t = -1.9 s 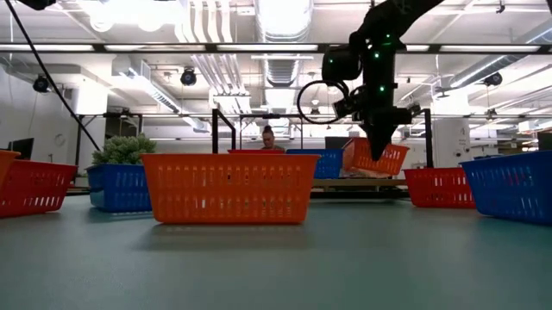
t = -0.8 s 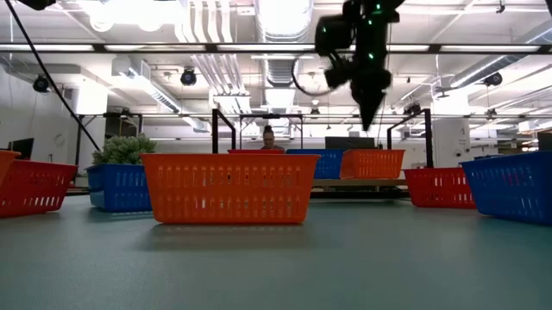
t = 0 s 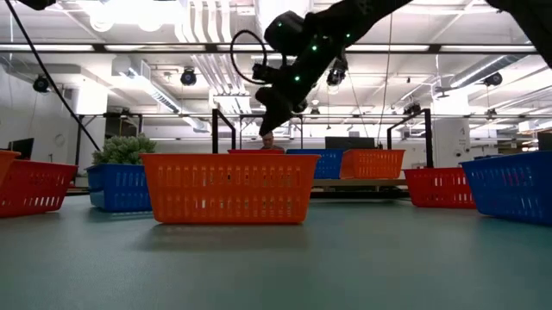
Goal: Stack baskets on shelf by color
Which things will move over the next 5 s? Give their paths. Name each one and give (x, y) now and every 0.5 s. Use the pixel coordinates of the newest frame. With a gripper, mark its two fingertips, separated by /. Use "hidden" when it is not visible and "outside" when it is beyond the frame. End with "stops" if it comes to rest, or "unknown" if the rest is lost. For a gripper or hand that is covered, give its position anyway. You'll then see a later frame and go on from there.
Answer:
robot's right gripper: (258, 129)/(258, 129) (239, 142)/(239, 142) (230, 136)/(230, 136) (228, 144)/(228, 144) (230, 129)/(230, 129) (261, 74)/(261, 74) (288, 62)/(288, 62) (286, 56)/(286, 56) (364, 126)/(364, 126) (390, 149)/(401, 149) (387, 166)/(405, 165)

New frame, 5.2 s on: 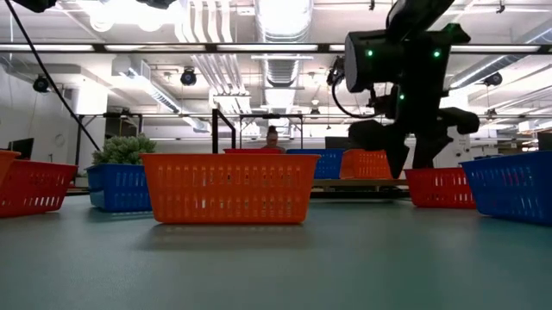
red plastic basket: (447, 188) (447, 188) (450, 188) (419, 160) (365, 112) (322, 88) (295, 102) (269, 115) (253, 128) (252, 139) (252, 139)
robot's right gripper: (389, 178)/(407, 175) (394, 189)/(412, 185) (402, 190)/(410, 189) (406, 185)/(409, 184) (364, 113)/(364, 114) (343, 45)/(338, 45) (295, 66)/(293, 65) (275, 99)/(273, 99) (271, 117)/(270, 117) (269, 135)/(268, 135) (269, 135)/(267, 134)

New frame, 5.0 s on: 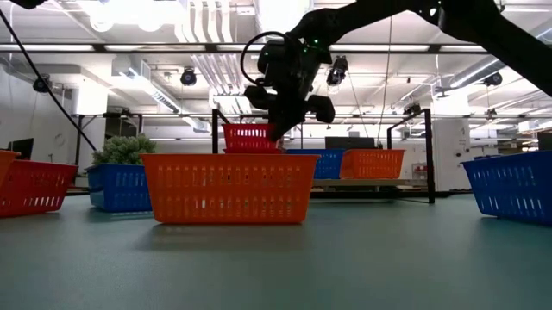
red plastic basket: (252, 139) (252, 147) (251, 158) (251, 161) (251, 161) (251, 161) (251, 161) (251, 161) (251, 161) (251, 161) hidden
orange plastic basket: (229, 189) (229, 189) (229, 189) (229, 189) (229, 189) (229, 189) (229, 189) (229, 189) (240, 188) (260, 173) (274, 118)
robot's right gripper: (269, 135)/(267, 134) (273, 138)/(266, 136) (278, 123)/(268, 120) (283, 81)/(283, 81) (284, 40)/(284, 40) (260, 45)/(260, 45) (309, 97)/(289, 91) (309, 150)/(285, 138) (299, 157)/(287, 152) (296, 148)/(296, 148) (289, 83)/(289, 83)

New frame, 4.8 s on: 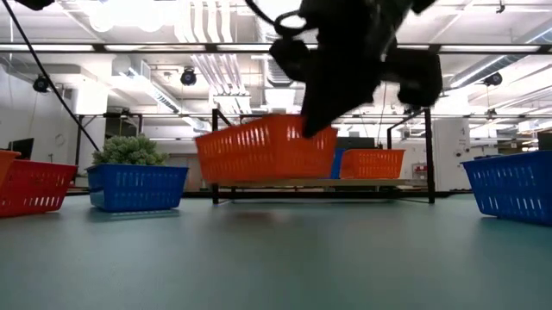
orange plastic basket: (266, 150) (286, 71) (321, 98) (355, 126) (373, 143) (376, 152) (377, 161) stops
robot's left gripper: outside outside outside outside outside outside outside outside (241, 27)/(241, 18) (247, 54)/(248, 44) (253, 39)/(253, 28)
robot's right gripper: (292, 114)/(291, 114) (298, 47)/(298, 47) (345, 69)/(345, 69) (359, 114)/(359, 114) (367, 132)/(367, 132) (371, 136)/(370, 135) (370, 114)/(368, 115) (347, 66)/(347, 66) (369, 48)/(369, 48) (371, 54)/(371, 54) (399, 48)/(399, 48)

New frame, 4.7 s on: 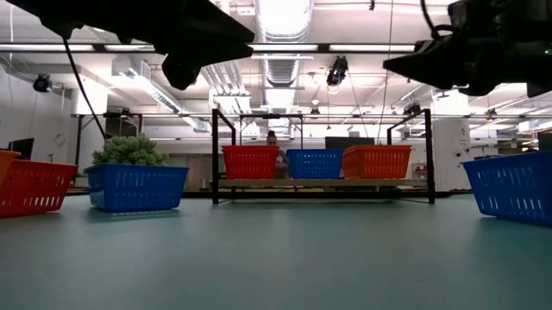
blue plastic basket: (137, 188) (137, 188) (137, 188) (137, 188) (137, 188) (151, 167) (176, 131) (225, 120) (274, 110) (314, 105) (316, 119)
robot's left gripper: (249, 47)/(249, 36) (249, 53)/(251, 42) (178, 109)/(181, 105) (149, 148)/(147, 149) (149, 170)/(149, 171) (142, 183)/(142, 184) (172, 106)/(172, 106) outside (306, 65)/(306, 65) (312, 103)/(312, 103) (315, 114)/(315, 114)
robot's right gripper: (380, 54)/(380, 54) (406, 47)/(406, 47) (408, 51)/(408, 51) stops

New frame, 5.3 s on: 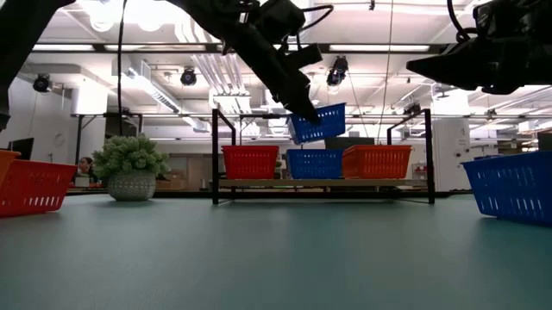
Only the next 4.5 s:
blue plastic basket: (317, 124) (316, 124) (316, 129) (316, 132) (315, 132) (314, 136) (313, 152) (313, 161) stops
robot's left gripper: (316, 121)/(316, 121) (315, 121)/(315, 121) (316, 128)/(316, 128) (315, 129)/(315, 129) (314, 130)/(314, 130) (312, 130)/(313, 131) (310, 117)/(312, 119) (314, 115)/(316, 116) (294, 146)/(295, 149) (290, 146)/(292, 149)

